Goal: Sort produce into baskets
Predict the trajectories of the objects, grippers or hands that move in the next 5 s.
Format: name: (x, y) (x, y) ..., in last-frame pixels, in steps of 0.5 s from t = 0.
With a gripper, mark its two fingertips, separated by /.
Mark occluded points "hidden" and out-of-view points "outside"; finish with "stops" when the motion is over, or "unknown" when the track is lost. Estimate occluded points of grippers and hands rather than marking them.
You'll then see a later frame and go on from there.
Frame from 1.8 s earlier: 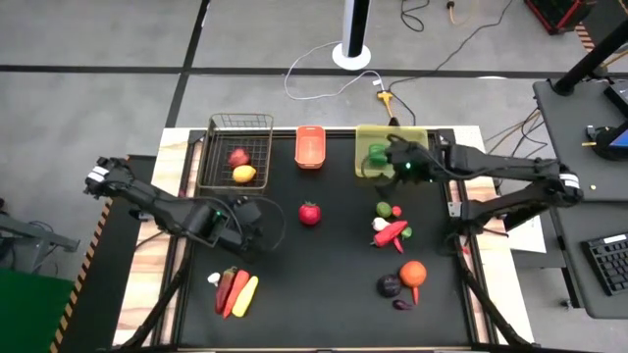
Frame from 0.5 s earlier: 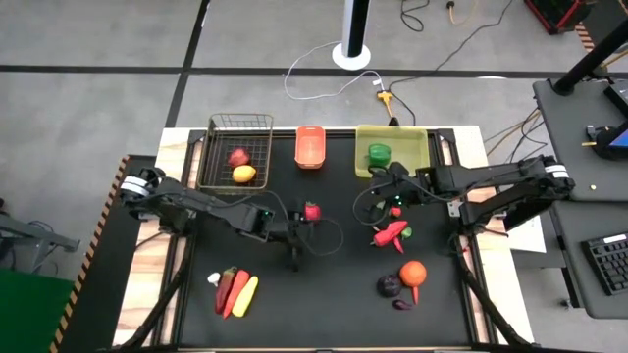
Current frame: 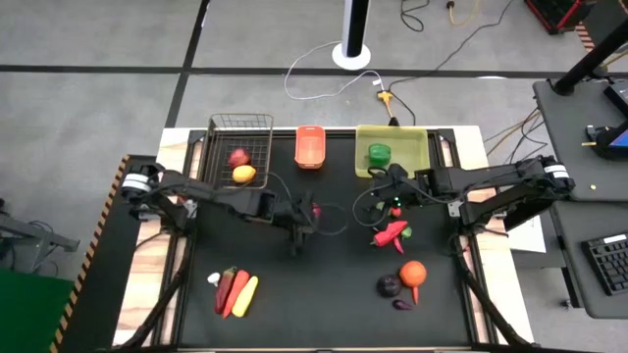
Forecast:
red pomegranate: (309, 213) (309, 213) (310, 214) (310, 215) (310, 216) (310, 213) (304, 195) (266, 154) (251, 139) stops
left gripper: (313, 231)/(319, 204) (313, 226)/(318, 204) (311, 227)/(317, 204) (310, 227)/(317, 205) (310, 227)/(316, 206) (311, 224)/(316, 203) (306, 205)/(308, 185) (271, 164)/(266, 145) (258, 149)/(249, 131) stops

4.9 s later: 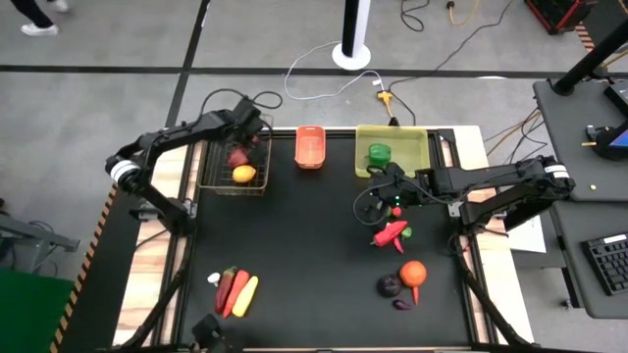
left gripper: (259, 152)/(250, 134) (261, 153)/(249, 133) (262, 154)/(249, 133) (262, 161)/(252, 138) (262, 167)/(255, 143) (262, 174)/(258, 150) (262, 183)/(260, 160) (263, 193)/(263, 170) (263, 198)/(264, 176) stops
right gripper: (375, 210)/(372, 188) (375, 210)/(372, 188) (375, 210)/(372, 188) (375, 211)/(372, 189) (375, 211)/(372, 190) (376, 216)/(373, 195) (380, 228)/(374, 207) (384, 239)/(376, 218) (388, 245)/(378, 225) (391, 243)/(381, 224) (392, 242)/(382, 225)

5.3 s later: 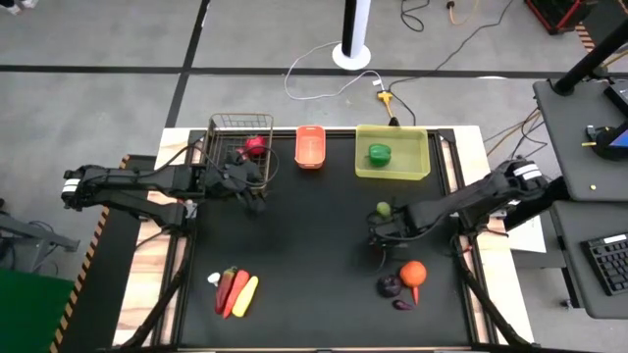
large bright red pepper: hidden hidden hidden hidden hidden (362, 202) (379, 153) (404, 146) (403, 150) (400, 151) (395, 152)
left gripper: (263, 198)/(264, 176) (263, 198)/(264, 176) (263, 198)/(264, 176) (264, 198)/(265, 176) (267, 199)/(268, 177) (269, 199)/(270, 178) (268, 202)/(269, 180) (267, 204)/(268, 182) (267, 204)/(268, 182) (267, 204)/(268, 183) (264, 214)/(268, 192)
right gripper: (391, 243)/(381, 226) (391, 243)/(382, 226) (391, 241)/(383, 228) (391, 239)/(384, 228) (379, 236)/(372, 225) (364, 209)/(361, 196) (377, 159)/(381, 148) (399, 150)/(409, 141) (398, 154)/(408, 145) (394, 156)/(409, 144) (391, 156)/(409, 142)

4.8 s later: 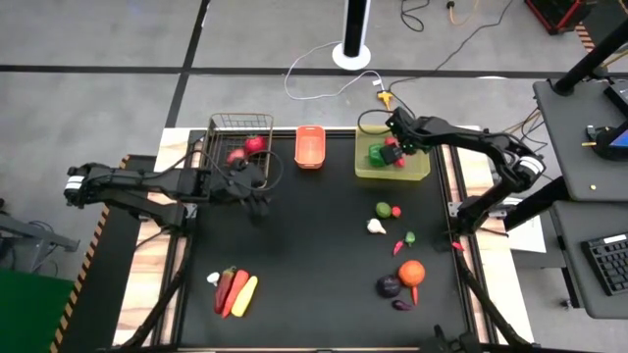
large orange carrot: (235, 292) (235, 292) (235, 292) (235, 292) (235, 292) (235, 292) (235, 292) (234, 291) (234, 290) (245, 271) (258, 235)
left gripper: (267, 205)/(268, 183) (259, 228)/(267, 206) (243, 293)/(263, 273) (235, 296)/(255, 283) (232, 292)/(251, 288) (231, 288)/(247, 291) (230, 288)/(246, 291) (229, 287)/(244, 291) (229, 286)/(243, 291) (239, 267)/(253, 272) (252, 235)/(266, 233)
right gripper: (391, 157)/(410, 143) (391, 155)/(408, 140) (387, 159)/(400, 141) (383, 162)/(394, 144) stops

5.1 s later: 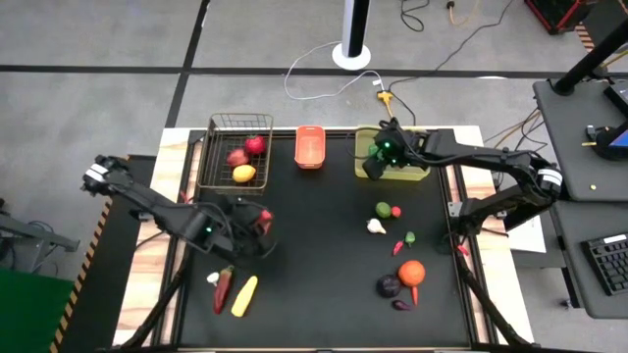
large orange carrot: (261, 227) (287, 232) (293, 227) (299, 223) (302, 218) (305, 216) (307, 213) (327, 187) (358, 162) (380, 155) (384, 161)
left gripper: (255, 228)/(269, 225) (286, 234)/(289, 220) (292, 229)/(293, 214) (298, 224)/(298, 209) (300, 218)/(300, 205) (302, 218)/(302, 203) (302, 218)/(301, 200) (297, 219)/(291, 196) (283, 228)/(281, 205) (274, 234)/(276, 211) (274, 234)/(276, 211)
right gripper: (379, 165)/(389, 145) (363, 176)/(369, 153) (345, 200)/(348, 178) (327, 225)/(326, 204) (312, 226)/(310, 205) (306, 224)/(308, 206) (304, 220)/(308, 207) (324, 194)/(329, 183) (355, 169)/(361, 157) (376, 161)/(382, 150) (381, 167)/(386, 155)

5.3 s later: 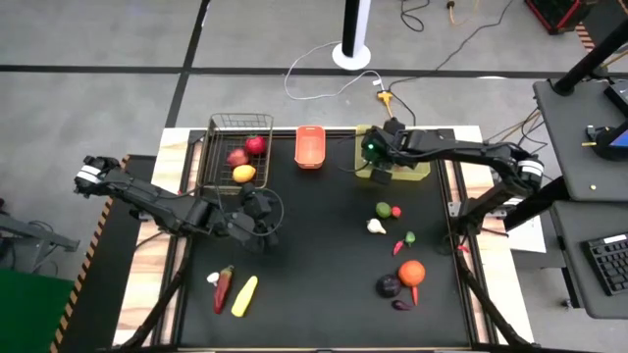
left gripper: (274, 234)/(276, 211) (274, 234)/(276, 211) (274, 234)/(276, 211) (274, 234)/(276, 211) (274, 234)/(276, 211) (266, 247)/(272, 223) (243, 277)/(261, 253) (213, 290)/(232, 271) (212, 292)/(232, 273) (212, 291)/(233, 279) (210, 288)/(231, 280)
right gripper: (380, 167)/(385, 155) (378, 169)/(382, 158) (377, 172)/(380, 159) (377, 174)/(381, 156) (377, 170)/(383, 150) (373, 168)/(380, 147) (368, 176)/(374, 155) (365, 183)/(370, 162) stops

